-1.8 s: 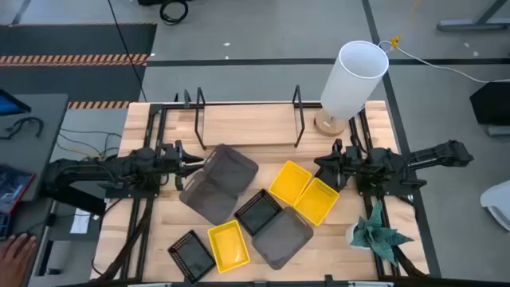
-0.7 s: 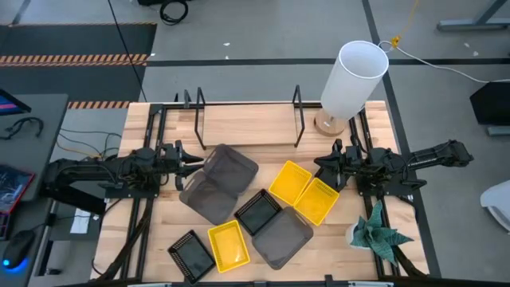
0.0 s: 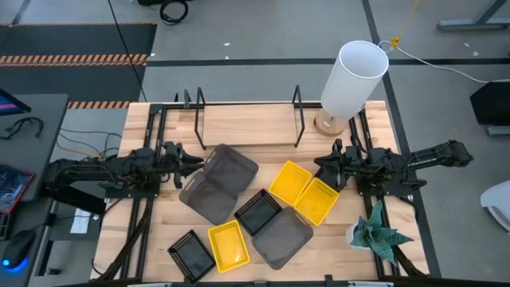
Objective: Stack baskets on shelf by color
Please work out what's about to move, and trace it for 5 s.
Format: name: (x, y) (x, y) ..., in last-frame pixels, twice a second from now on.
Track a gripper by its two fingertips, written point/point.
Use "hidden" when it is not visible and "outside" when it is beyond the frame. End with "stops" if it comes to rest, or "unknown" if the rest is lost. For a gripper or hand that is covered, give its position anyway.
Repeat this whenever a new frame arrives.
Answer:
robot's left gripper: (204, 161)/(204, 165) (205, 165)/(204, 167) (201, 165)/(199, 169) (195, 153)/(193, 160) (214, 159)/(213, 166) (227, 199)/(228, 205) (219, 201)/(223, 207) (222, 202)/(231, 212) (225, 205)/(233, 214) (226, 210)/(232, 216) (227, 211)/(230, 215)

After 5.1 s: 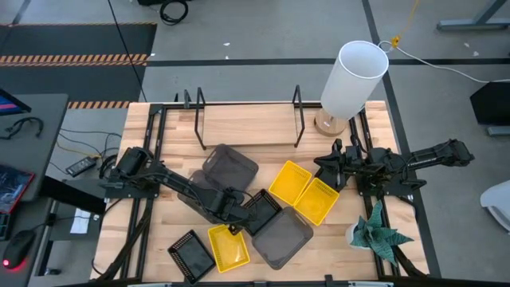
grey plastic basket: (207, 196) (206, 192) (204, 184) (208, 167) (222, 155) (234, 157) (235, 159) (237, 163) stops
robot's left gripper: (227, 212)/(229, 215) (226, 214)/(226, 214) (219, 207)/(220, 208) (229, 195)/(230, 196) (244, 176)/(244, 177) (250, 181)/(250, 182) (250, 184)/(250, 184) (248, 181)/(250, 185) (258, 193)/(258, 200) (277, 247)/(275, 255) (269, 259)/(265, 267)

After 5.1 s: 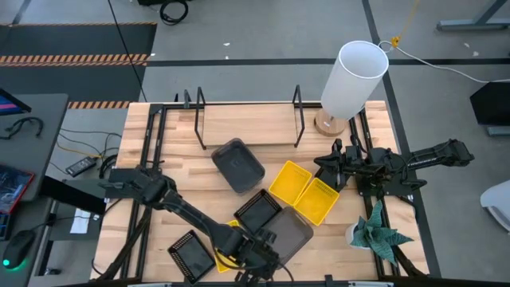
grey plastic basket: (282, 238) (282, 238) (277, 235) (280, 230) (271, 207) (249, 176) (233, 157) (237, 154) (237, 161) stops
robot's left gripper: (269, 258)/(265, 267) (266, 254)/(263, 260) (262, 260)/(262, 260) (267, 258)/(267, 258) (268, 239)/(268, 239) (253, 206)/(253, 207) (246, 183)/(246, 183) (251, 179)/(251, 179) (251, 180)/(253, 184) stops

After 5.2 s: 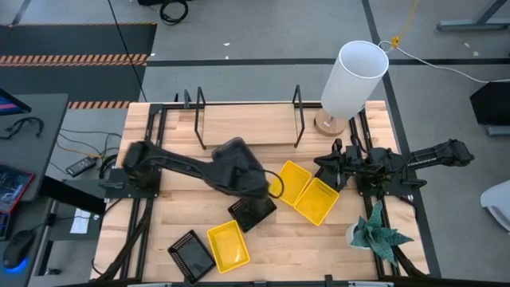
grey plastic basket: (237, 164) (237, 164) (237, 164) (236, 163) (237, 164) (254, 142) (271, 118) (277, 117) stops
grey plastic basket: (237, 166) (237, 166) (237, 165) (236, 164) (237, 166) (254, 143) (271, 121) (277, 119) stops
grey plastic basket: (238, 163) (238, 163) (237, 163) (236, 161) (237, 163) (254, 140) (271, 117) (277, 115) stops
robot's left gripper: (250, 177)/(252, 184) (251, 179)/(255, 186) (249, 180)/(255, 190) (249, 187)/(249, 188) (244, 192)/(244, 193) (250, 167)/(250, 168) (273, 141)/(273, 142) (278, 137)/(278, 140) (278, 130)/(278, 140) (286, 133)/(287, 143) (262, 195)/(260, 203)

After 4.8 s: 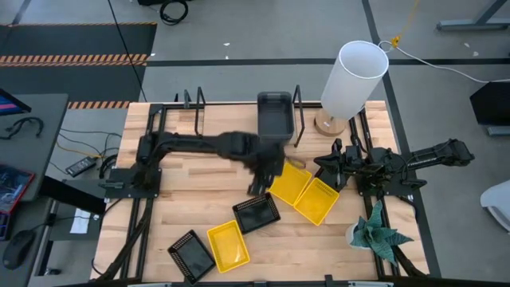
yellow mesh basket: (290, 183) (290, 183) (290, 183) (290, 183) (288, 183) (289, 180) (289, 180) (286, 182) (277, 192) (248, 234) (225, 252)
robot's left gripper: (272, 174)/(270, 184) (251, 219)/(250, 227) (275, 201)/(275, 210) (291, 198)/(290, 206) (287, 196)/(286, 203) (288, 196)/(287, 202) (285, 195)/(283, 202) (282, 196)/(282, 196) (276, 209)/(276, 210) (254, 259)/(254, 260) (232, 274)/(233, 274)

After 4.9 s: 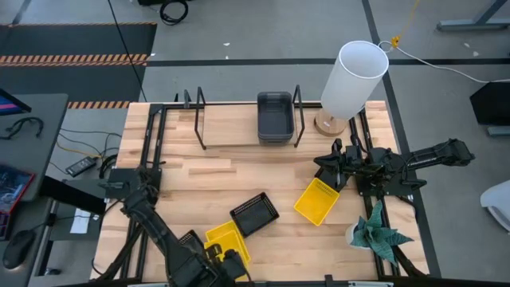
black mesh basket: (254, 214) (254, 214) (254, 214) (254, 214) (256, 214) (265, 211) stops
yellow mesh basket: (226, 256) (222, 237) (220, 234) (220, 234) (219, 224) (230, 195) (240, 157) (239, 131) stops
yellow mesh basket: (228, 246) (223, 240) (220, 236) (220, 235) (219, 225) (230, 197) (240, 159) (239, 132) stops
robot's left gripper: (234, 279)/(235, 280) (231, 258)/(231, 259) (229, 253)/(233, 262) (227, 247)/(232, 255) (220, 243)/(220, 245) (234, 216)/(234, 217) (243, 175)/(243, 176) (239, 145)/(240, 146) (244, 140)/(244, 141) (245, 135)/(247, 143) (239, 143)/(241, 150)

